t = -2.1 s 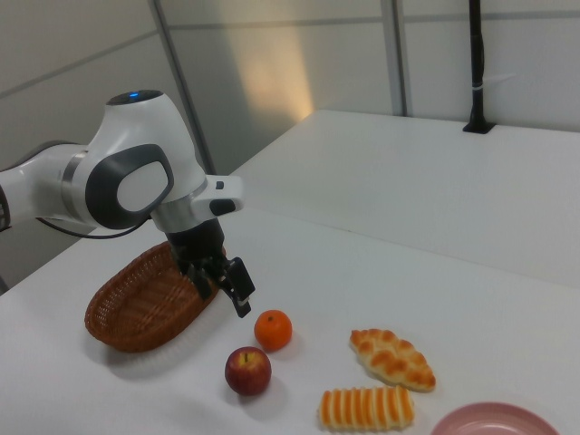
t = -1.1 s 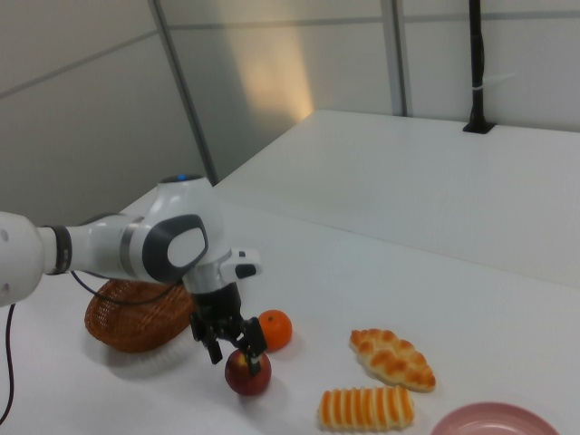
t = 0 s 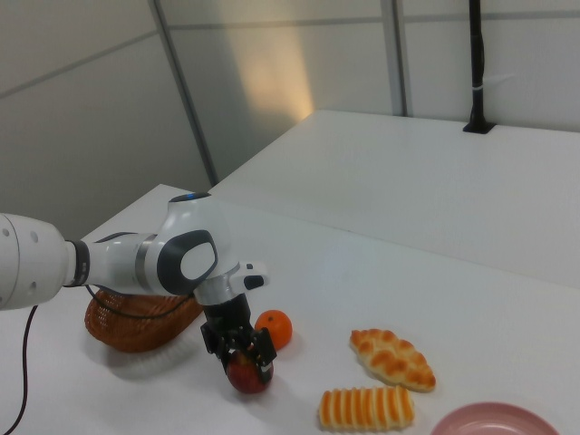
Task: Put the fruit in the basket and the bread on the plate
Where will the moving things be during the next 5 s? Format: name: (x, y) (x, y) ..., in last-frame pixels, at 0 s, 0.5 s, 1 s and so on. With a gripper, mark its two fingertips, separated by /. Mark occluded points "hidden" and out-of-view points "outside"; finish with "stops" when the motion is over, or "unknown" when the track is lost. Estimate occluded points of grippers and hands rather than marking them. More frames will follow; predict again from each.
red apple: (249, 371) (224, 324) (186, 313) (144, 313) (132, 304) (144, 289) (155, 273) hidden hidden hidden hidden
braided bread: (392, 360) (392, 360) (392, 360) (392, 360) (392, 360) (392, 360) (392, 360) (392, 360) (392, 360) (392, 360) (406, 346)
gripper: (265, 381)/(233, 373) (245, 337)/(215, 330) (180, 297)/(154, 291) (125, 308)/(102, 303) (135, 309)/(112, 304) (198, 303)/(178, 294) (291, 317)/(273, 297) (339, 339)/(346, 300) (376, 358)/(396, 317) (371, 380)/(391, 342) (384, 366)/(397, 340)

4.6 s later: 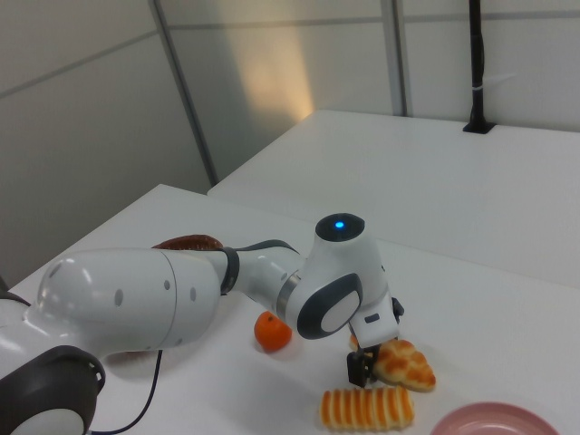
orange: (273, 330) (273, 330) (273, 330) (273, 330) (273, 330) (273, 330) (273, 330) (273, 330) (273, 330) (259, 322) (237, 310)
braided bread: (392, 360) (409, 342) (426, 335) (445, 365) (464, 396) (478, 420) stops
gripper: (373, 382)/(393, 344) (389, 359)/(401, 336) (422, 336)/(428, 324) (495, 418)/(500, 403) outside/(495, 415) (448, 431)/(453, 375) (354, 354)/(343, 316) (295, 323)/(275, 297) (271, 341)/(250, 319) (279, 346)/(257, 324) (286, 350)/(269, 332)

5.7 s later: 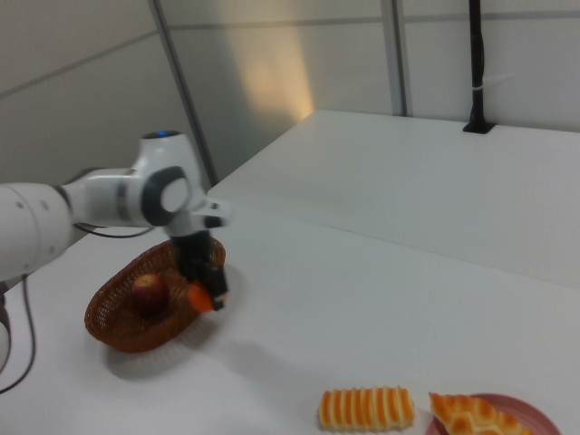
orange: (207, 294) (180, 301) (153, 308) (149, 310) (144, 313) (142, 314) hidden hidden hidden hidden (142, 314)
striped bread: (366, 409) (366, 409) (366, 409) (366, 409) (366, 409) (366, 409) (373, 402) (385, 390) (396, 379) (410, 382) (424, 389)
gripper: (223, 310)/(204, 298) (156, 303)/(139, 292) (145, 308)/(127, 296) (242, 301)/(232, 280) (339, 358)/(334, 324) (352, 395)/(350, 351) (364, 425)/(360, 382) (379, 420)/(374, 389) (398, 386)/(397, 373) (407, 375)/(406, 362) (393, 350)/(392, 337)

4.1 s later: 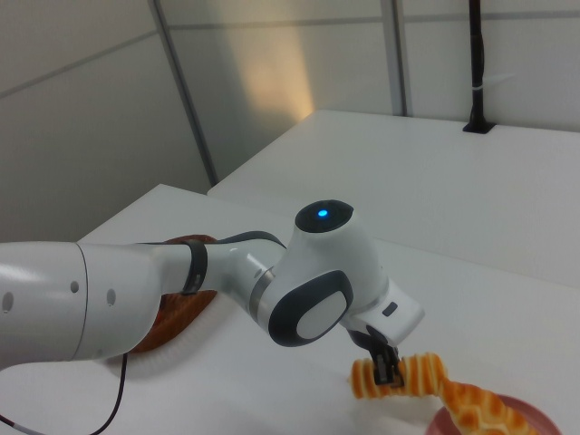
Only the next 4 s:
braided bread: (485, 413) (485, 415) (485, 417) (490, 419) (497, 420) stops
striped bread: (399, 376) (413, 383) (427, 390) (442, 404) (458, 419) (468, 429) stops
pink plate: (494, 421) (495, 422) (496, 422) (502, 422) (510, 422) (515, 421) stops
gripper: (398, 384)/(396, 371) (400, 369)/(399, 356) (411, 369)/(410, 356) outside outside/(475, 418) (455, 433)/(447, 376) (312, 326)/(288, 293) (301, 308)/(260, 290) (305, 313)/(263, 298)

